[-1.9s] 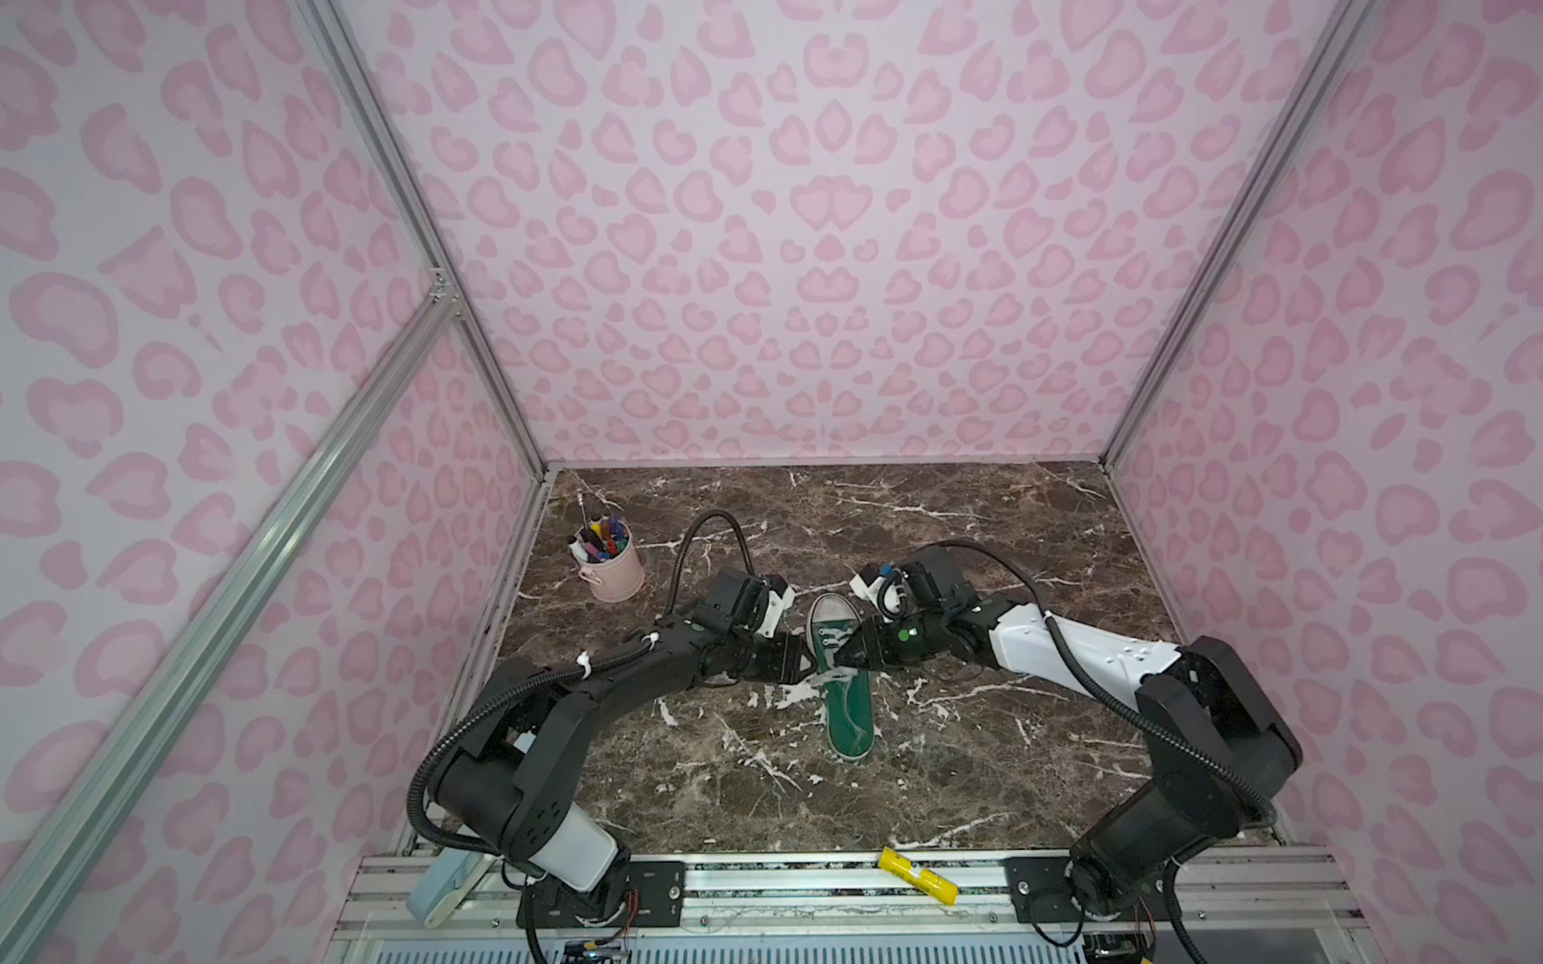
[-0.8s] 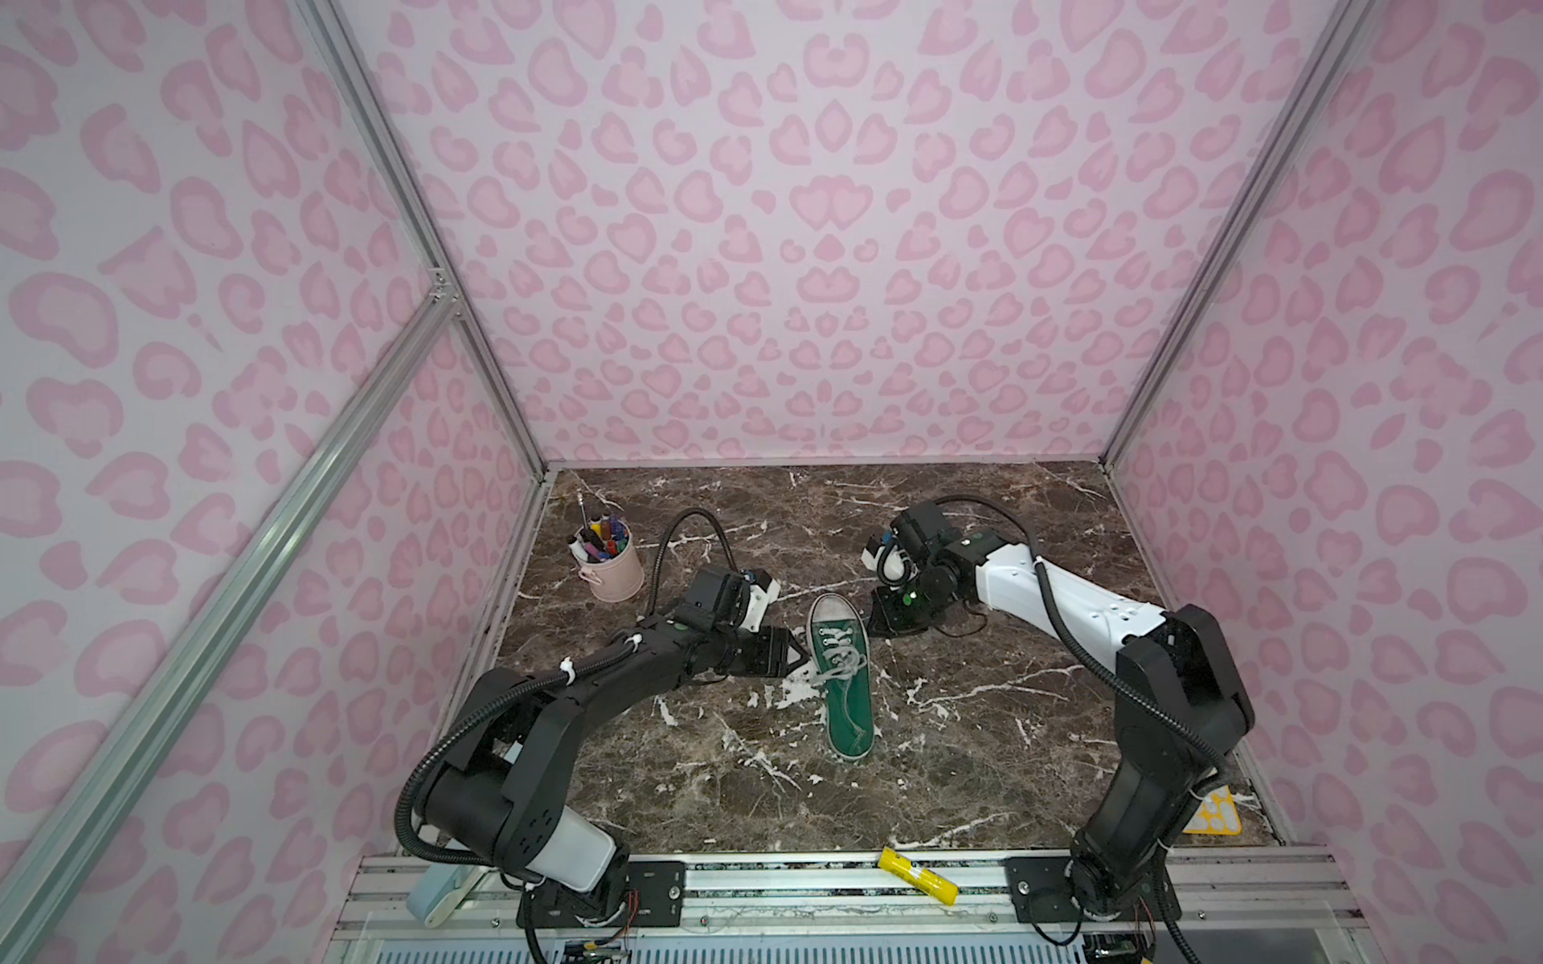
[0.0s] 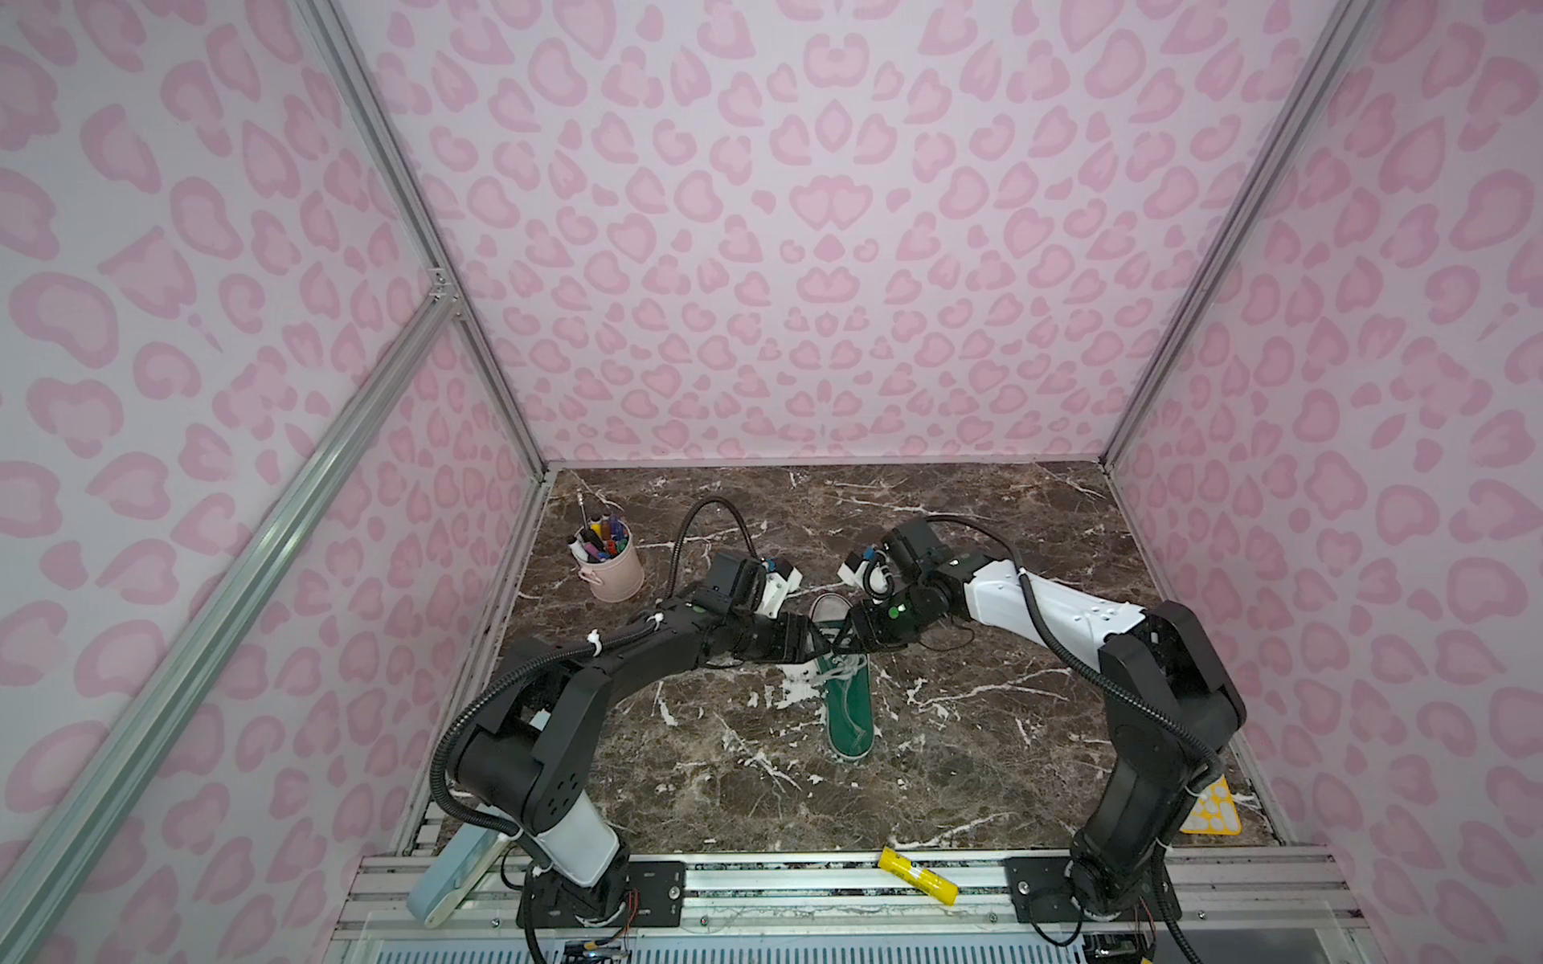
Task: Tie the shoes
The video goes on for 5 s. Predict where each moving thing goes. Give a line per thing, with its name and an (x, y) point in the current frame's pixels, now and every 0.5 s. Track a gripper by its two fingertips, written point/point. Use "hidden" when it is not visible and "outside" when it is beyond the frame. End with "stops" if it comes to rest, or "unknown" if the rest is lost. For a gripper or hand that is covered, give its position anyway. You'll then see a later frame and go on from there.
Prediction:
robot's left gripper: (803, 647)/(830, 646) (799, 653)/(826, 651) (813, 651)/(837, 648) (821, 656)/(840, 651) (834, 655)/(837, 654) (833, 666)/(834, 666) (835, 681)/(835, 681) (825, 689)/(825, 689) (819, 698)/(819, 698) stops

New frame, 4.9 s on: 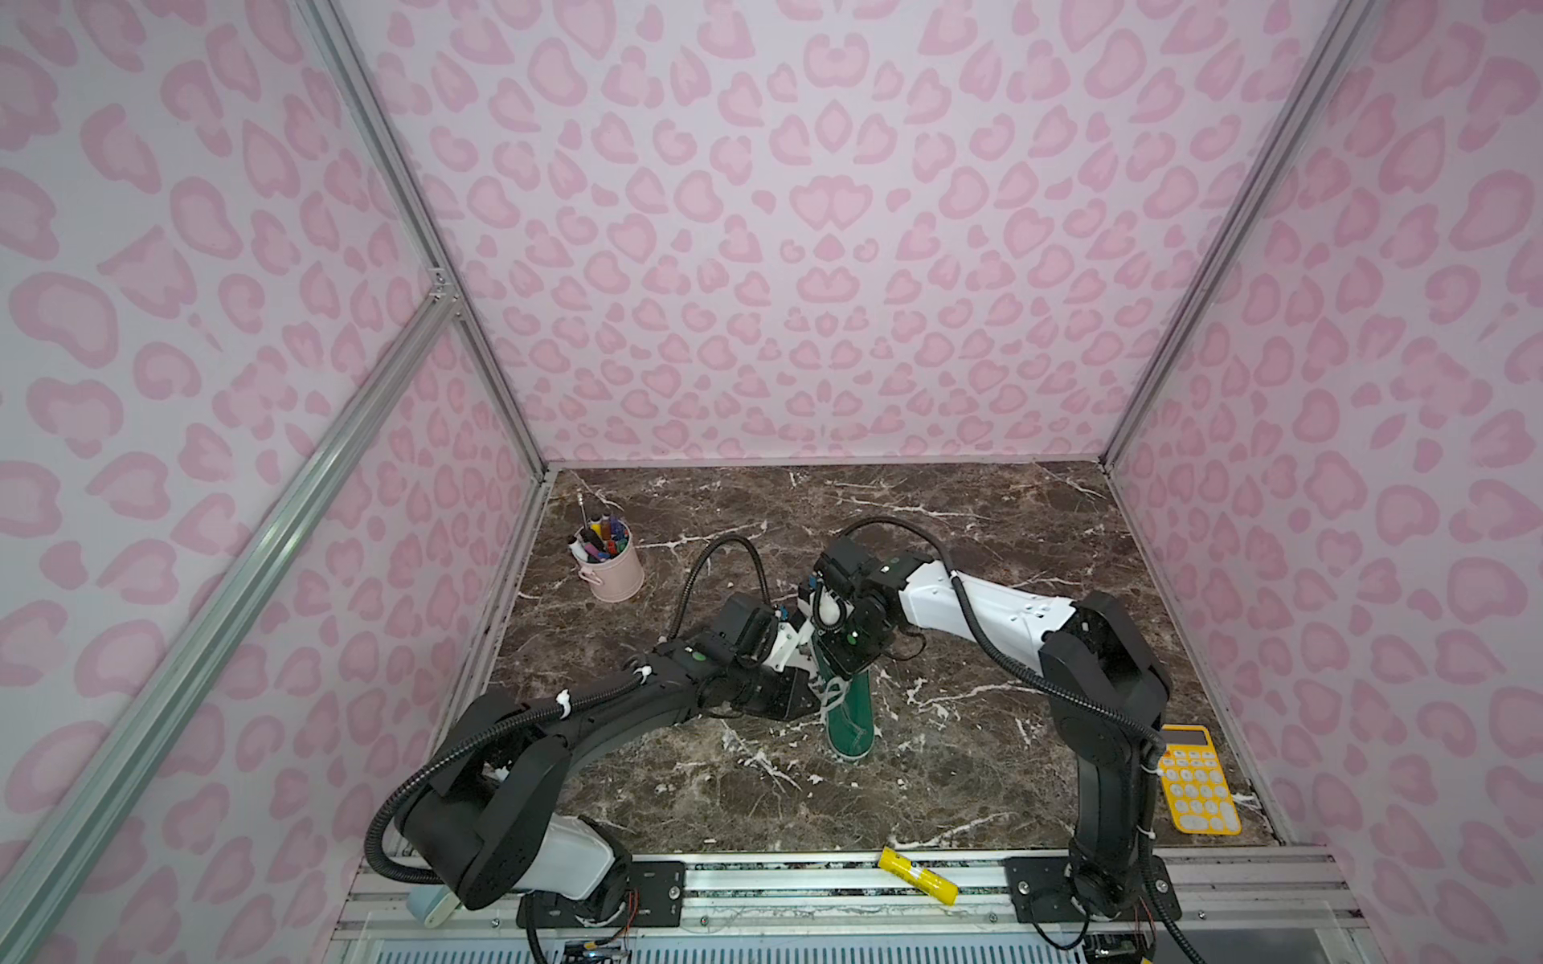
robot's left gripper: (818, 705)/(818, 705) (813, 680)/(813, 680) (808, 663)/(808, 663) (805, 657)/(805, 657) (804, 655)/(818, 660) (800, 655)/(827, 663) (804, 664)/(831, 672) (805, 660)/(833, 669) (813, 645)/(841, 654) (836, 638)/(869, 653) (833, 638)/(867, 651)
robot's right gripper: (834, 671)/(836, 670) (856, 659)/(856, 659) (862, 651)/(862, 651) (871, 649)/(871, 649) (866, 658)/(866, 658) (866, 656)/(866, 656) (882, 650)/(882, 650) (899, 645)/(899, 645) (910, 642)/(910, 642) (905, 647)/(920, 649) (886, 653)/(897, 658)

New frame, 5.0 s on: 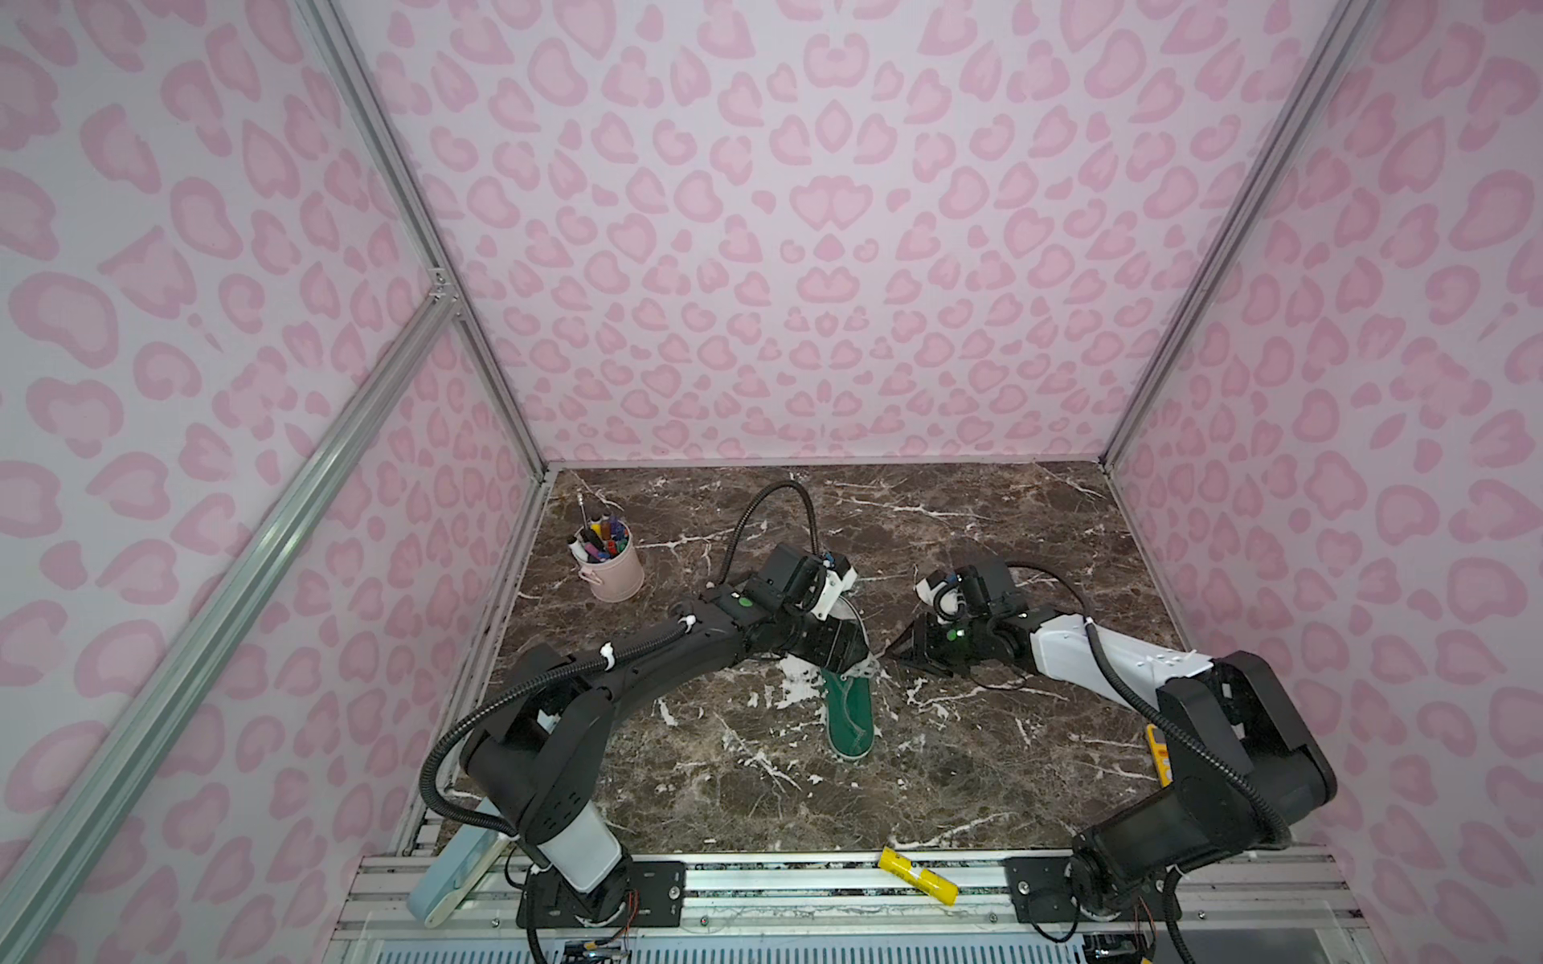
robot's left gripper: (833, 638)/(867, 651) (824, 640)/(856, 652) (825, 642)/(857, 653) (829, 647)/(860, 659) (829, 648)/(860, 660) (840, 647)/(870, 661) (834, 641)/(862, 668) (849, 644)/(872, 677) (860, 646)/(880, 672) (867, 654)/(875, 664) (870, 655)/(871, 655)
robot's right gripper: (886, 653)/(897, 658) (876, 658)/(883, 662) (873, 661)/(873, 661) (871, 659)/(877, 662) (871, 665)/(872, 665) (872, 656)/(872, 656) (869, 652)/(869, 652) (866, 654)/(866, 654) (866, 654)/(866, 654) (864, 650)/(870, 654) (893, 661)/(901, 669)

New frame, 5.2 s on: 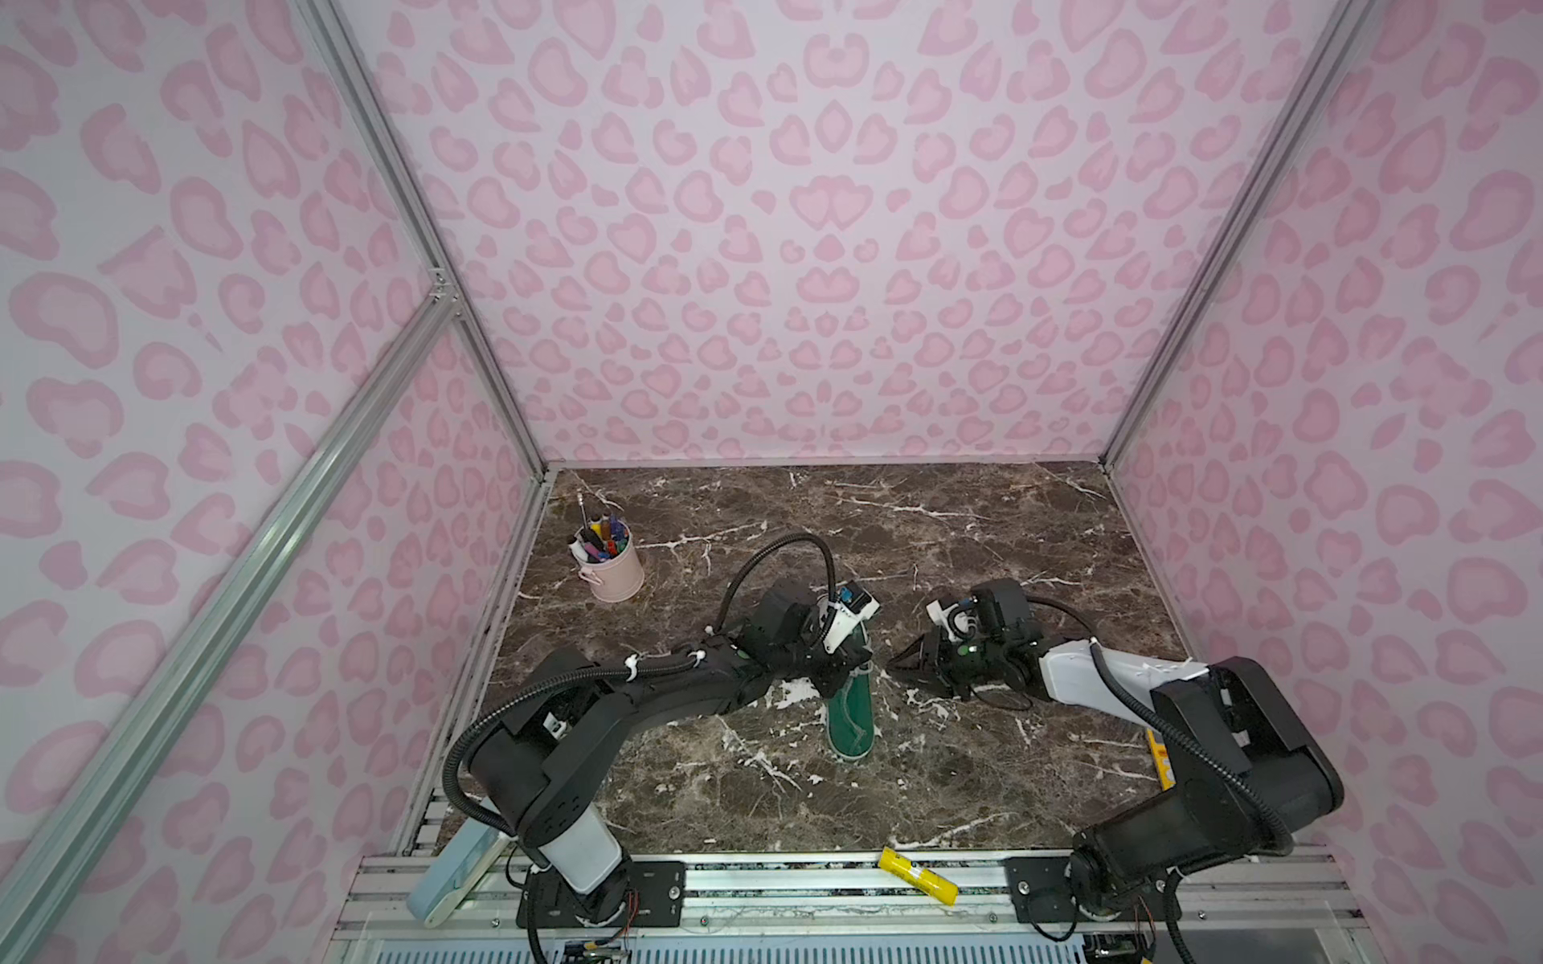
robot's left gripper: (869, 653)/(869, 653) (868, 652)/(868, 652) (864, 655)/(864, 655) (853, 659)/(853, 659) (852, 658)/(852, 658) (856, 650)/(856, 650) (854, 651)/(854, 651) (851, 650)/(851, 650) (845, 654)/(845, 654) (832, 649)/(832, 649) (825, 644)/(825, 644)
robot's right gripper: (887, 666)/(896, 675) (869, 658)/(878, 668) (869, 664)/(869, 664) (875, 676)/(878, 679) (881, 654)/(892, 654) (868, 674)/(879, 665) (859, 678)/(870, 669) (858, 680)/(863, 675) (870, 686)/(870, 686) (881, 691)/(881, 691) (887, 687)/(887, 687)

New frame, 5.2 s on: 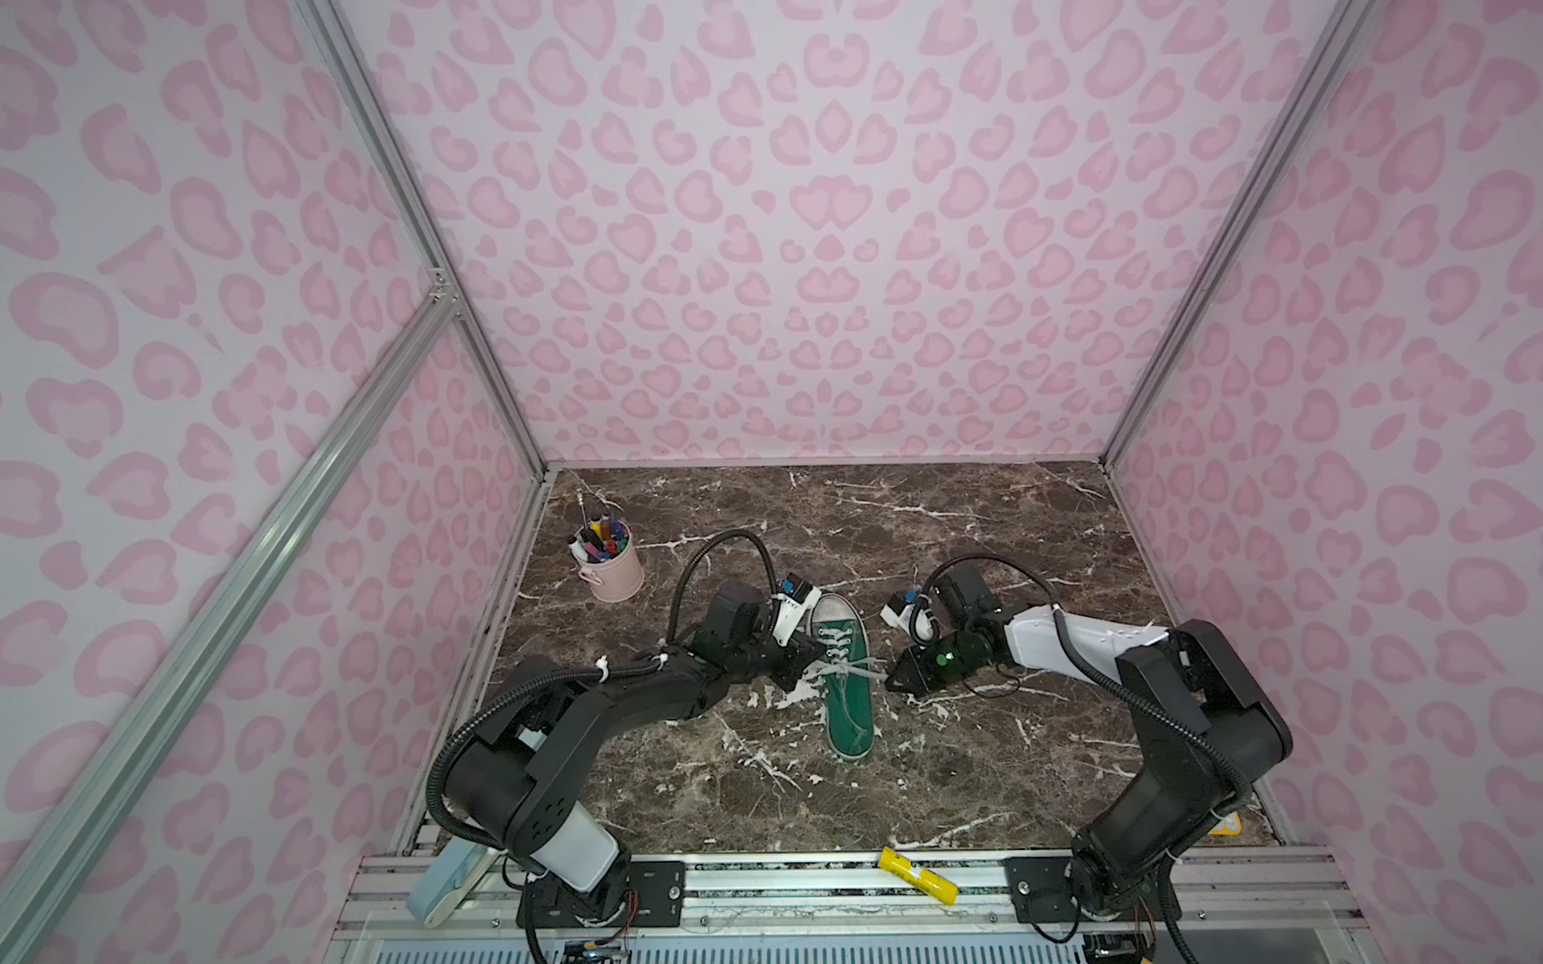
robot's left gripper: (823, 646)/(823, 646) (819, 645)/(819, 645) (814, 645)/(814, 645) (813, 642)/(813, 642) (811, 645)/(811, 645) (805, 642)/(805, 642) (801, 648)/(801, 648) (802, 644)/(806, 647) (771, 625)/(797, 638) (796, 645)/(817, 658) (833, 661)/(852, 673)
robot's right gripper: (889, 686)/(889, 686) (897, 687)/(897, 687) (904, 686)/(904, 686) (905, 685)/(905, 685) (906, 689)/(906, 689) (908, 689)/(908, 689) (909, 689)/(909, 689) (910, 688)/(910, 688) (910, 667)/(928, 662) (895, 675)/(909, 664) (882, 667)/(894, 656)

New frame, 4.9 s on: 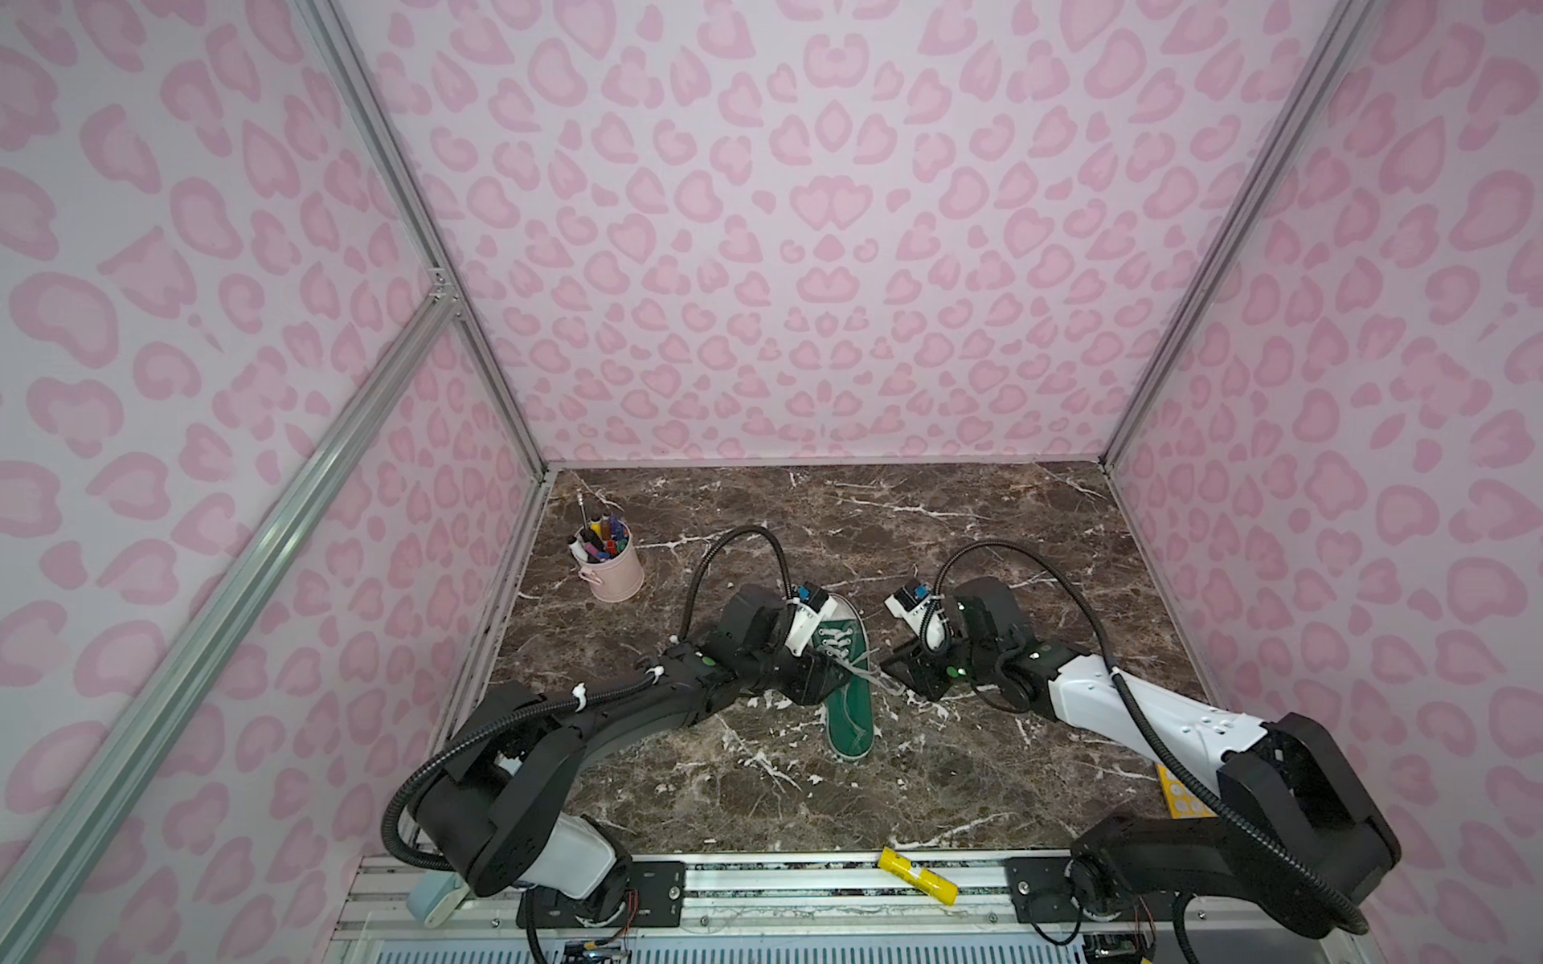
robot's left gripper: (830, 662)/(850, 675) (841, 656)/(854, 664) (845, 660)/(845, 660) (845, 660)/(845, 660) (840, 659)/(840, 659) (795, 665)/(795, 665) (788, 681)/(788, 681) (783, 676)/(806, 684) (740, 638)/(769, 643) stops
robot's right gripper: (882, 667)/(894, 655) (885, 669)/(896, 659) (863, 677)/(873, 665) (841, 675)/(850, 663) (841, 675)/(848, 666) (841, 673)/(847, 665) (841, 673)/(848, 665) (843, 670)/(854, 658) (883, 682)/(897, 670) (887, 711)/(902, 700) (863, 720)/(875, 709)

